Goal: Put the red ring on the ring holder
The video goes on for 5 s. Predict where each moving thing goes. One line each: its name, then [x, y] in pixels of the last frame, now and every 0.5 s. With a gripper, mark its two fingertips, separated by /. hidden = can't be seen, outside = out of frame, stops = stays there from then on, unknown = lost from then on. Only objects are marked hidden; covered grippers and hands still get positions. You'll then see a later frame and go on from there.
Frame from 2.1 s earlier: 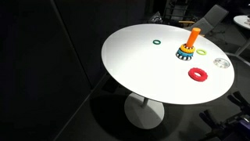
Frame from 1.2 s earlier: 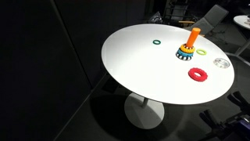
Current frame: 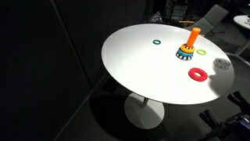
gripper: outside outside outside outside/[243, 41] [239, 50]/[225, 53] [224, 57]/[212, 61] [215, 62]/[203, 67] [214, 64]/[202, 69] [213, 66]/[202, 71] [211, 68]/[201, 72] [207, 70]/[199, 73]

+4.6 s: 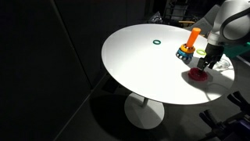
red ring: [198, 74] [198, 73] [202, 64] [205, 54] [209, 44] [209, 37] [209, 30] [208, 25] [204, 26] [202, 26] [201, 26]
gripper: [210, 69]/[200, 73] [205, 70]/[199, 73] [203, 67]/[199, 68] [208, 54]/[204, 55] [215, 44]/[211, 45] [218, 34]/[213, 35] [218, 27]/[212, 28] [215, 26]/[210, 27] [210, 28]/[205, 28] [208, 28]/[203, 28] [208, 28]/[203, 28]

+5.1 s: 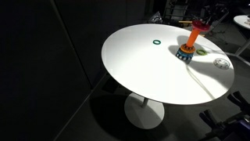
red ring: [201, 26] [200, 27] [199, 27] [199, 26] [199, 26] [199, 27] [199, 27] [197, 29] [191, 40] [189, 43] [189, 43]
gripper: [207, 28]/[202, 28] [205, 30]/[201, 30] [205, 30]/[201, 29] [206, 28]/[200, 28] [207, 28]/[202, 28] [207, 28]/[202, 29] [207, 29]/[202, 29] [210, 28]/[199, 28] [212, 27]/[197, 28] stops

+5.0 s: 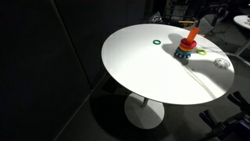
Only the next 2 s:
gripper: [213, 26]/[197, 27] [215, 27]/[199, 29] [230, 27]/[213, 31] [248, 21]/[229, 24] outside/[246, 15]

